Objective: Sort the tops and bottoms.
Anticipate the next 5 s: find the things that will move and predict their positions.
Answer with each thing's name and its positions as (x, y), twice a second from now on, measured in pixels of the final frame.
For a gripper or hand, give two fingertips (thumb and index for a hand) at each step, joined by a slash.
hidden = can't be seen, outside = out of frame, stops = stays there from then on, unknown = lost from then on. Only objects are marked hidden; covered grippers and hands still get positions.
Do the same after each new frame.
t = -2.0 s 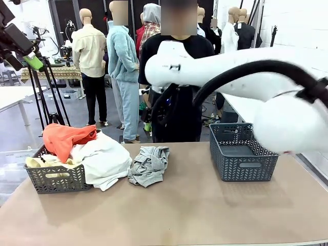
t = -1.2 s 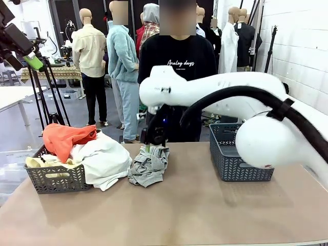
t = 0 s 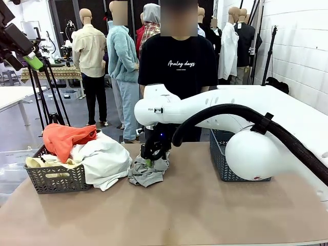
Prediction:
gray garment: (149, 166) (148, 166) (149, 162) (150, 154) (152, 142) (154, 127) (168, 93) (176, 62) (164, 66) (167, 66) (171, 66)
hand on the left: outside outside outside outside outside outside outside (152, 134)/(150, 137) (149, 135)/(147, 137) (146, 136)/(143, 139) (143, 138)/(140, 140)
robot's right gripper: (164, 160)/(149, 166) (161, 163)/(151, 167) (156, 163)/(155, 164) (156, 151)/(154, 151) (153, 105)/(152, 105) (153, 106)/(152, 107) (172, 55)/(171, 55) (174, 33)/(173, 33) (172, 30)/(170, 30) stops

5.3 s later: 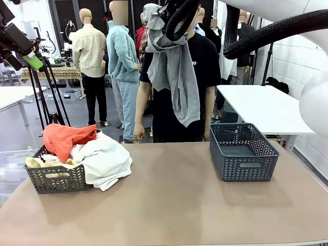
gray garment: (173, 66) (173, 66) (172, 66) (172, 66) (173, 66) (173, 66) (173, 66) (173, 66) (145, 59) (121, 56) (122, 55)
hand on the left: (141, 138)/(138, 140) (122, 125)/(118, 126) (103, 111)/(98, 112) (90, 101)/(84, 104) (82, 95)/(75, 101) (78, 93)/(71, 103) (77, 97)/(70, 107) (75, 98)/(68, 108) (74, 96)/(67, 107) (73, 95)/(66, 105) (73, 95)/(66, 104)
hand on the right: (204, 139)/(207, 142) (206, 139)/(208, 142) (208, 138)/(210, 142) (209, 138)/(212, 142) (211, 137)/(213, 141) (211, 136)/(214, 140) (209, 136)/(211, 140) (206, 137)/(209, 141) stops
robot's left gripper: (39, 67)/(22, 68) (39, 67)/(22, 68) (39, 67)/(22, 68) (39, 67)/(22, 68) (39, 67)/(22, 68) (39, 67)/(22, 68) (39, 67)/(22, 68) (38, 67)/(21, 67) outside outside outside
robot's right gripper: (172, 31)/(170, 32) (172, 31)/(170, 32) (172, 31)/(170, 32) (172, 31)/(170, 32) (172, 31)/(170, 32) (172, 31)/(170, 32) (172, 31)/(170, 32) (172, 31)/(170, 32) (150, 22)/(148, 22) (113, 23)/(111, 23) (123, 13)/(121, 13)

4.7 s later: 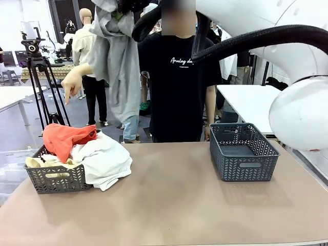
gray garment: (116, 57) (126, 54) (85, 76) (69, 88) (67, 106) (66, 124) (66, 130) (66, 135) (68, 142) stops
hand on the left: (73, 95)/(66, 105) (73, 95)/(66, 104) (78, 93)/(71, 102) (98, 97)/(95, 100) (121, 115)/(117, 117) (144, 133)/(140, 135) (149, 139)/(146, 140) (149, 140)/(145, 142) (146, 140)/(143, 143) outside outside
robot's right gripper: (120, 17)/(118, 17) (120, 17)/(118, 17) (82, 41)/(81, 41) (62, 55)/(61, 55) (62, 49)/(61, 49) (59, 103)/(58, 104) (69, 114)/(68, 115) (68, 116)/(67, 117) (70, 138)/(70, 139) (72, 139)/(71, 140) (73, 144)/(73, 145)

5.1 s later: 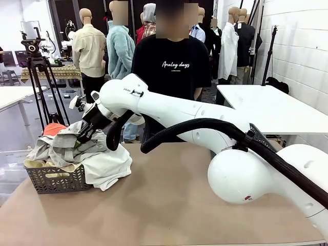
gray garment: (68, 145) (68, 144) (68, 144) (69, 145) (71, 151) stops
robot's right gripper: (73, 144)/(73, 145) (74, 139)/(71, 144) (75, 130)/(70, 140) (86, 127)/(79, 135) (94, 130)/(85, 139) stops

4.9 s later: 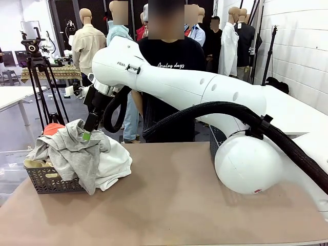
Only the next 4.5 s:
robot's right gripper: (94, 129)/(85, 138) (94, 129)/(85, 138) (94, 129)/(85, 138) (94, 129)/(85, 138) (94, 129)/(85, 138) (94, 129)/(85, 138) (93, 124)/(84, 133) (102, 105)/(92, 114) (114, 93)/(101, 99) (113, 94)/(101, 100)

